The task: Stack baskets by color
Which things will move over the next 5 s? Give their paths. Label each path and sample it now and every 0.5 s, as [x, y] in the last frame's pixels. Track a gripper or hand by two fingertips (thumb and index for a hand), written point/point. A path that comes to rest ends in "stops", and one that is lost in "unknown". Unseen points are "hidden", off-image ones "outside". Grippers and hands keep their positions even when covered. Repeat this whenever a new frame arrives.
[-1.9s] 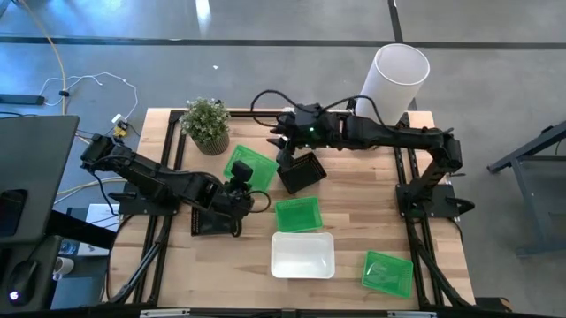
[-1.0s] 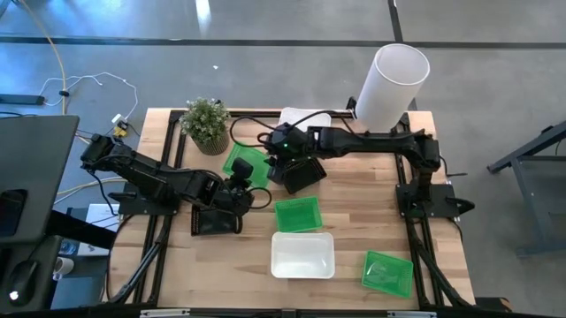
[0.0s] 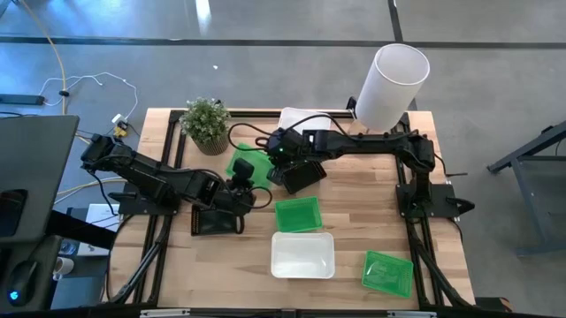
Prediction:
green plastic basket: [252, 167] [260, 166] [277, 173] [297, 192] [296, 207] [295, 210] [296, 211] [296, 208] stops
robot's left gripper: [254, 183]/[253, 185] [253, 179]/[250, 189] [250, 179]/[249, 189] [245, 176]/[245, 186] [245, 176]/[244, 185] [245, 176]/[244, 185] [245, 176]/[244, 185] [245, 176]/[244, 185] [244, 172]/[244, 181] [247, 157]/[249, 166] [261, 137]/[262, 147]
robot's right gripper: [270, 158]/[270, 158] [277, 157]/[277, 157] [294, 155]/[294, 155] [305, 174]/[305, 174] [302, 191]/[302, 191] [303, 195]/[303, 195] [304, 198]/[304, 198] [306, 195]/[306, 195] [306, 195]/[307, 190] [307, 188]/[308, 180] [312, 165]/[315, 158]

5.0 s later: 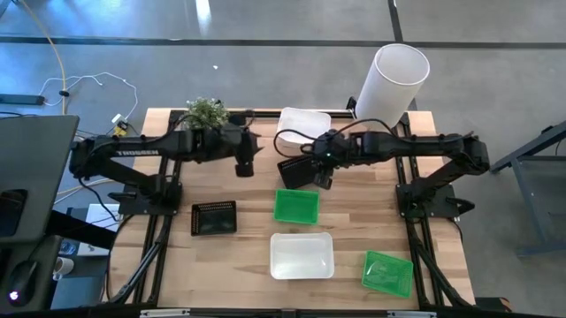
white plastic basket: [304, 127] [304, 127] [304, 127] [304, 127] [304, 127] [304, 127] [303, 127] [298, 125] [294, 122] [289, 120] [285, 119]
human hand: outside outside outside [226, 314]/[230, 300] [235, 308]/[241, 294] [236, 307]/[241, 294] [237, 305]/[242, 292] [239, 304]/[242, 293] [244, 302]/[240, 294] outside outside
robot's left gripper: [261, 137]/[262, 147] [265, 109]/[267, 118] [270, 96]/[272, 106] [281, 114]/[280, 123] [283, 129]/[281, 137] [282, 133]/[280, 141] [281, 137]/[279, 145] [279, 141]/[278, 146] [278, 142]/[278, 142] [274, 136]/[274, 136] [268, 136]/[268, 136]
robot's right gripper: [312, 165]/[315, 158] [314, 156]/[317, 148] [314, 155]/[317, 147] [314, 155]/[318, 148] [316, 156]/[320, 149] [316, 158]/[319, 151] [316, 158]/[319, 151] [316, 158]/[319, 151] [315, 158]/[319, 151] [313, 149]/[317, 142] [308, 141]/[312, 133]

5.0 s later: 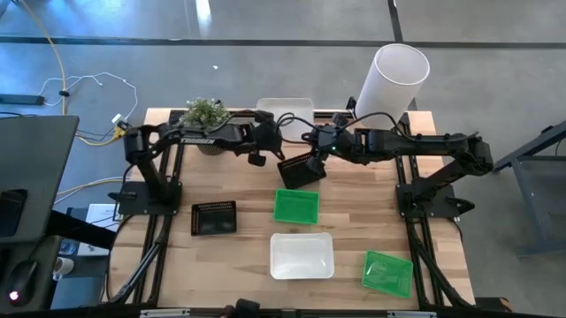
white plastic basket: [285, 119] [281, 132] [283, 143] [288, 148] [292, 150] [296, 153] [296, 152] [306, 151] [309, 191] [307, 220] [303, 242]
robot's left gripper: [268, 136]/[268, 136] [258, 145]/[258, 146] [259, 151]/[259, 151] [263, 149]/[263, 149] [264, 150]/[264, 151] [267, 149]/[264, 155] [266, 163]/[264, 171] [254, 170]/[254, 178] [248, 173]/[248, 182] stops
robot's right gripper: [308, 141]/[312, 133] [300, 133]/[304, 120] [297, 140]/[301, 127] [300, 139]/[304, 131] [305, 136]/[305, 135] [306, 137]/[306, 137] [310, 134]/[310, 134] [320, 136]/[320, 136] [315, 172]/[315, 172] [309, 209]/[309, 209] [307, 227]/[307, 227]

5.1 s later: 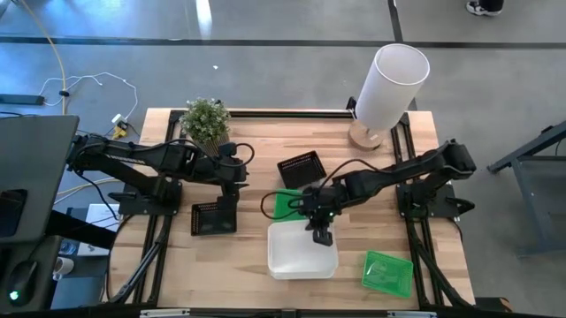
robot's right gripper: [306, 229]/[306, 229] [304, 232]/[304, 232] [303, 234]/[303, 234] [306, 241]/[306, 233] [326, 241]/[327, 232] [355, 258]/[355, 249] [373, 260]/[374, 251] [375, 259]/[377, 250] [375, 259]/[377, 250] [377, 256]/[380, 250] [383, 250]/[384, 249]

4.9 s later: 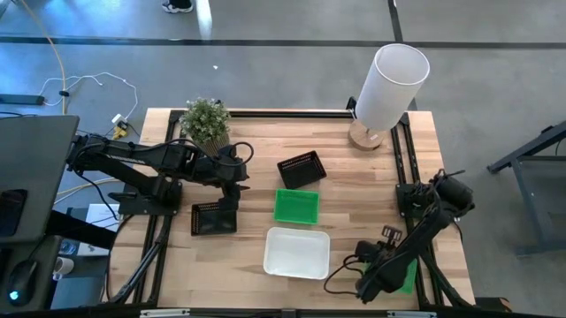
green plastic basket: [390, 270] [383, 257] [368, 228] [352, 192] [334, 171] [318, 156] [311, 167] [305, 184] [304, 191] [303, 197] [302, 202]
robot's left gripper: [249, 178]/[249, 187] [249, 178]/[249, 187] [249, 176]/[249, 185] [248, 165]/[249, 174] [242, 173]/[243, 182] [238, 171]/[239, 180] [233, 169]/[234, 177] [231, 169]/[231, 178] stops
robot's right gripper: [383, 249]/[383, 249] [382, 241]/[382, 241] [374, 211]/[374, 211] [355, 176]/[355, 176] [332, 152]/[332, 152] [321, 134]/[321, 134] [308, 151]/[308, 151] [299, 171]/[299, 171] [294, 183]/[294, 183] [295, 187]/[295, 187] [296, 187]/[296, 187]

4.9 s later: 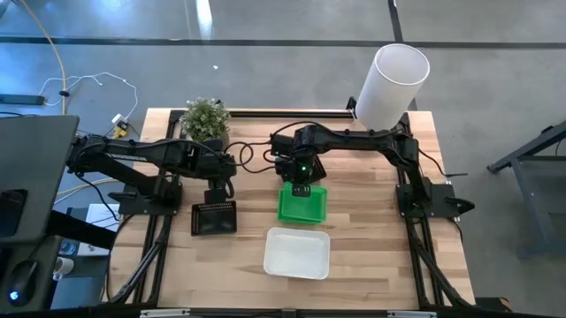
black plastic basket: [214, 218] [214, 218] [214, 218] [214, 218] [214, 218] [214, 218] [215, 218] [222, 216] [235, 203] [249, 177] [256, 154]
robot's left gripper: [228, 169]/[228, 178] [228, 169]/[228, 178] [226, 180]/[227, 189] [218, 201]/[219, 209] [215, 221]/[216, 229] [212, 229]/[213, 237] [211, 231]/[213, 238] [216, 233]/[216, 233] [231, 219]/[231, 219] [242, 191]/[242, 191] [249, 167]/[249, 167]
robot's right gripper: [296, 188]/[296, 188] [296, 188]/[296, 182] [300, 169]/[300, 163] [306, 148]/[307, 142] [309, 141]/[310, 135] [309, 142]/[310, 136] [310, 143]/[311, 137] [310, 143]/[311, 137] [302, 148]/[303, 142] [289, 149]/[289, 143] [279, 145]/[278, 134]

